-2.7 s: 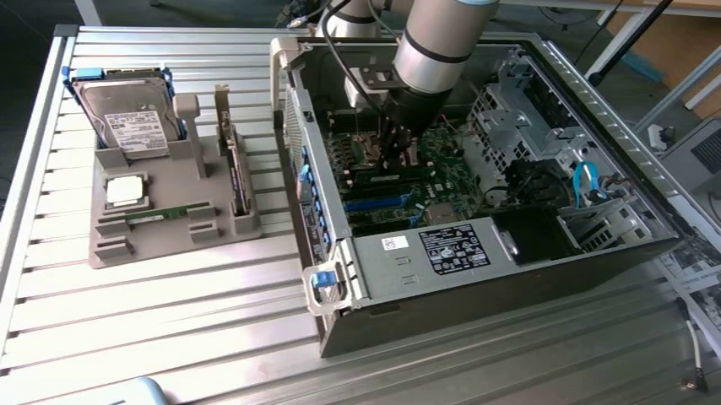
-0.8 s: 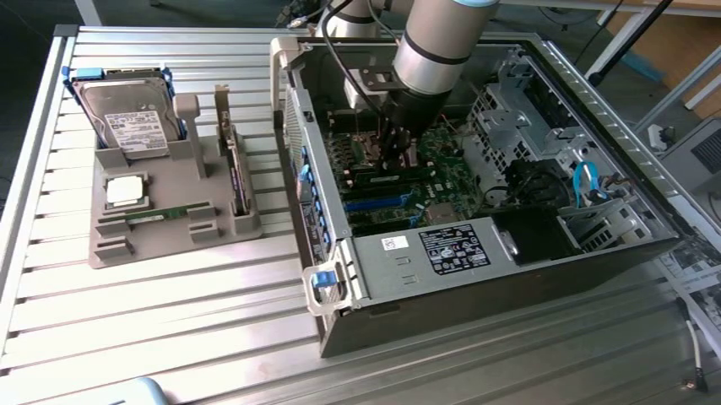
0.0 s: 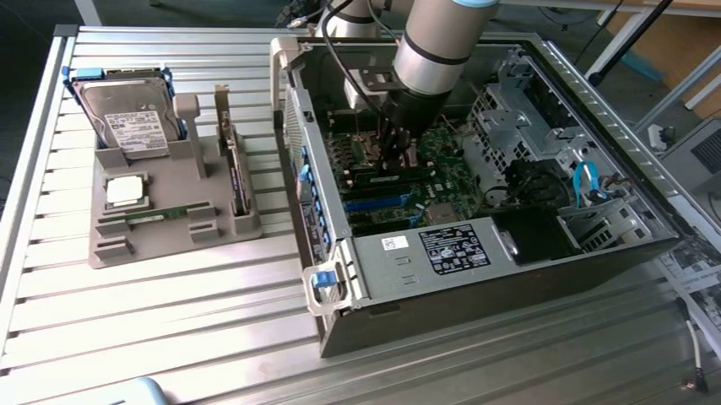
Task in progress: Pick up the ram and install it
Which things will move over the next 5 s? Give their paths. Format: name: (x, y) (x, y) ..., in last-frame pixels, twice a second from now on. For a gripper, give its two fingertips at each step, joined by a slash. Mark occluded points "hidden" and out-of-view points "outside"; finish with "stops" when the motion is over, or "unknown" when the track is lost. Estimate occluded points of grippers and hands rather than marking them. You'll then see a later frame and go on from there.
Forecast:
black robot gripper: (382, 172)/(386, 171) (382, 172)/(386, 171) (382, 172)/(386, 171) (382, 172)/(386, 171) (382, 169)/(386, 168) (380, 169)/(384, 168) (374, 169)/(378, 168) (362, 170)/(366, 169) stops

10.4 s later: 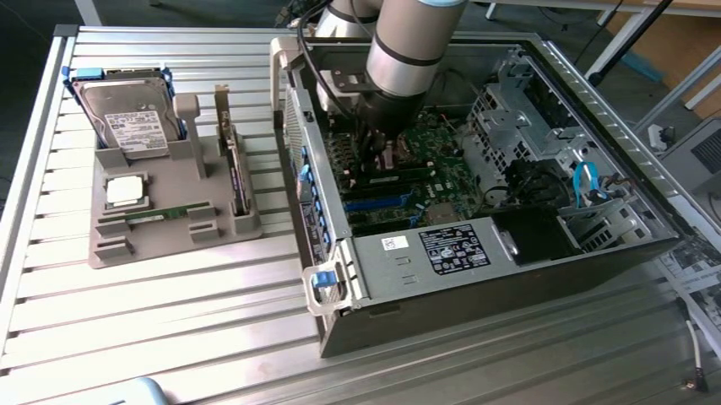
black robot gripper: (360, 174)/(365, 173) (362, 170)/(366, 169) (363, 165)/(367, 164) (364, 161)/(368, 160) (365, 156)/(369, 155) (367, 151)/(371, 150) (369, 146)/(373, 145) (371, 141)/(375, 140) (372, 141)/(377, 139) (376, 140)/(381, 139) (386, 140)/(390, 139)

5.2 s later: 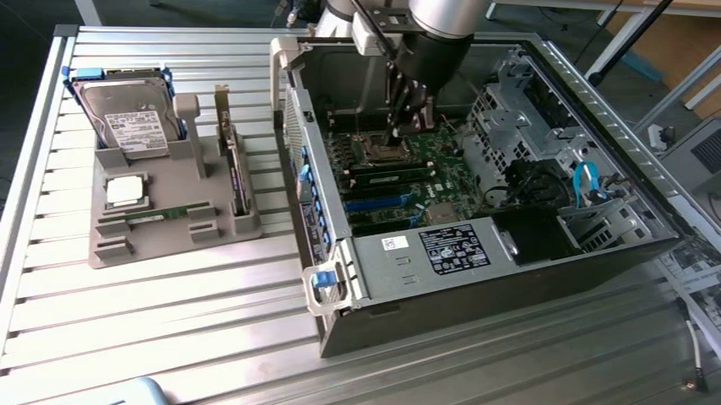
black robot gripper: (390, 139)/(394, 138) (399, 139)/(403, 138) (406, 138)/(411, 137) (412, 138)/(416, 137) stops

